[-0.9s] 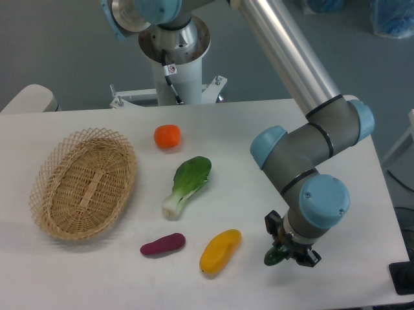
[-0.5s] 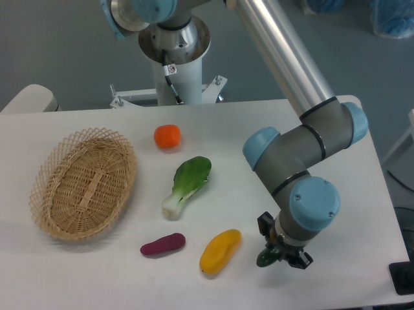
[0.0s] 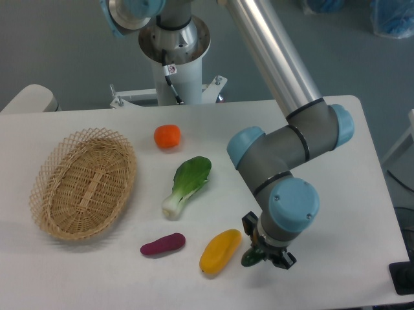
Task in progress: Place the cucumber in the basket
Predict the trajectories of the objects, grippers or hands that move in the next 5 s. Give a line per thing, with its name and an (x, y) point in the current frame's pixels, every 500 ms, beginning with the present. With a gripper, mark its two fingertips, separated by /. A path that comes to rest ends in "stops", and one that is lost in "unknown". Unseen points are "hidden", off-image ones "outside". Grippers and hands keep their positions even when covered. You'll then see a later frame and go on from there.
dark green cucumber: (268, 243) (235, 218) (183, 199) (141, 172) (113, 159) (89, 178) (87, 190) stops
gripper: (264, 256)/(257, 249) (230, 229)/(224, 222) (169, 202)/(165, 194) (134, 180)/(129, 172) (103, 167)/(98, 158) (81, 191)/(74, 180) (81, 198)/(64, 170) (112, 219)/(90, 193) (195, 239)/(170, 211) (265, 259)/(240, 228) (304, 261)/(281, 229)

